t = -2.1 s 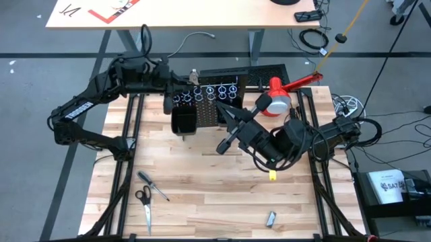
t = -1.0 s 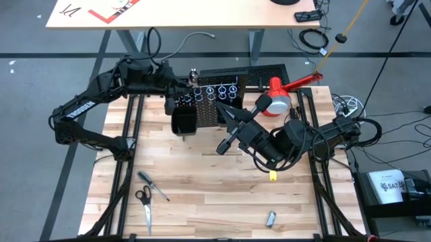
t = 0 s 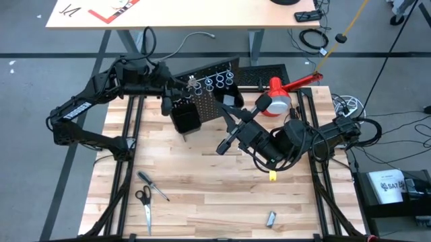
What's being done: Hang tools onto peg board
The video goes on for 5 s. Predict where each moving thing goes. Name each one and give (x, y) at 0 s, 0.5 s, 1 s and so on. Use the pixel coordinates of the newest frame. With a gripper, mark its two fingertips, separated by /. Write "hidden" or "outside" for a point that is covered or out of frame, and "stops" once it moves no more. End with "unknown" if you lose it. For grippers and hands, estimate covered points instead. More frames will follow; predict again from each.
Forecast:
robot's left gripper: (188, 85)/(189, 92) (188, 86)/(189, 93) (188, 87)/(189, 93) (188, 87)/(190, 93) (189, 87)/(190, 94) (190, 86)/(191, 92) (190, 88)/(191, 93) (187, 79)/(187, 93) (170, 74)/(171, 89) (170, 82)/(172, 98) (167, 100)/(168, 114)
robot's right gripper: (217, 102)/(217, 102) (217, 103)/(217, 103) (202, 99)/(205, 95) (195, 84)/(202, 73) (196, 76)/(204, 66) (196, 77)/(204, 66) (196, 79)/(203, 68) (195, 88)/(201, 77) (197, 109)/(202, 97) (210, 155)/(211, 144) (235, 163)/(239, 153)

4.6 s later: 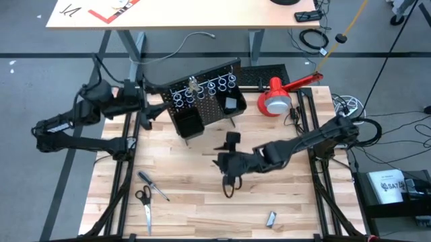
small gray rectangular case: (271, 219) (271, 219) (271, 219) (271, 219) (271, 219) (271, 219) (271, 219) (271, 219) hidden (255, 214) (248, 203)
robot's left gripper: (170, 87)/(172, 102) (169, 104)/(170, 118) (179, 124)/(178, 137) (181, 132)/(180, 146) stops
robot's right gripper: (212, 159)/(213, 149) (243, 166)/(246, 158) (252, 183)/(254, 174) (256, 193)/(256, 184) (255, 192)/(255, 187) (270, 204)/(270, 198) (275, 219)/(273, 205) (277, 221)/(270, 208) (273, 218)/(266, 210) (261, 211)/(259, 207) (258, 213)/(254, 209)

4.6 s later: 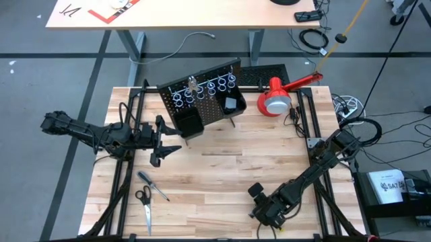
small gray rectangular case: (255, 214) (246, 200) (238, 186) (219, 164) (196, 139) (189, 130) (189, 128) stops
robot's left gripper: (182, 133)/(181, 147) (182, 132)/(181, 147) (182, 133)/(181, 147) (182, 134)/(180, 149) (181, 134)/(179, 149) (176, 138)/(171, 154) (176, 139)/(171, 154) (176, 139)/(171, 155) (179, 135)/(175, 150) (180, 132)/(177, 147) (176, 126)/(175, 140)
robot's right gripper: (260, 211)/(256, 206) (257, 212)/(254, 208) (246, 194)/(244, 189) (224, 159)/(223, 154) (201, 138)/(200, 134) (193, 128)/(192, 124) (191, 128)/(189, 118) (189, 129)/(191, 119) (197, 165)/(196, 157) (198, 171)/(198, 171) (239, 135)/(239, 135)

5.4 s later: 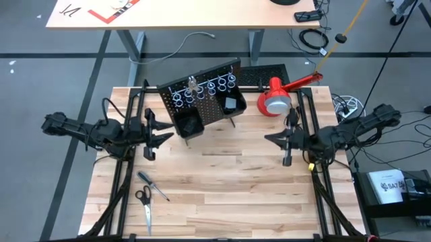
robot's left gripper: (173, 125)/(174, 133) (163, 126)/(163, 127) (165, 122)/(165, 122) (164, 112)/(165, 113) (161, 103)/(168, 111) (168, 96)/(175, 105) (171, 95)/(176, 104) (162, 94)/(166, 103) (147, 103)/(148, 113) (163, 113)/(163, 114) (163, 114)/(164, 114)
robot's right gripper: (264, 137)/(264, 137) (267, 143)/(267, 143) (268, 142)/(268, 142) (266, 143)/(266, 143) (262, 144)/(262, 144) (262, 144)/(262, 144) (262, 144)/(262, 144) (262, 144)/(262, 144) (261, 137)/(261, 137) (233, 117)/(235, 112) (206, 96)/(211, 88)

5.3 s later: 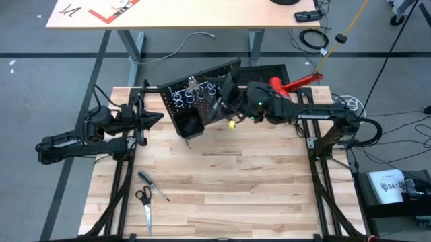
black-handled pliers: (195, 91) (194, 90) (193, 90) (192, 86) (194, 80) (200, 81) (226, 100) (249, 149) (253, 189) (251, 205) (252, 208)
robot's right gripper: (196, 89)/(203, 78) (187, 86)/(194, 74) (190, 78)/(193, 74) (192, 73)/(192, 72) (193, 67)/(194, 67) (196, 70)/(196, 69) (223, 89)/(223, 88) (247, 139)/(247, 138) (237, 184)/(237, 184) (237, 195)/(237, 194) (241, 196)/(242, 194)

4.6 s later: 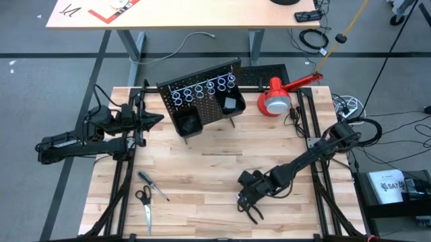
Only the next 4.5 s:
robot's right gripper: (239, 195)/(240, 194) (240, 196)/(243, 192) (229, 192)/(231, 182) (236, 122)/(243, 115) (232, 84)/(238, 78) (229, 78)/(234, 73) (226, 77)/(229, 74) (227, 75)/(227, 74) (230, 67)/(230, 67) (234, 61)/(235, 61)

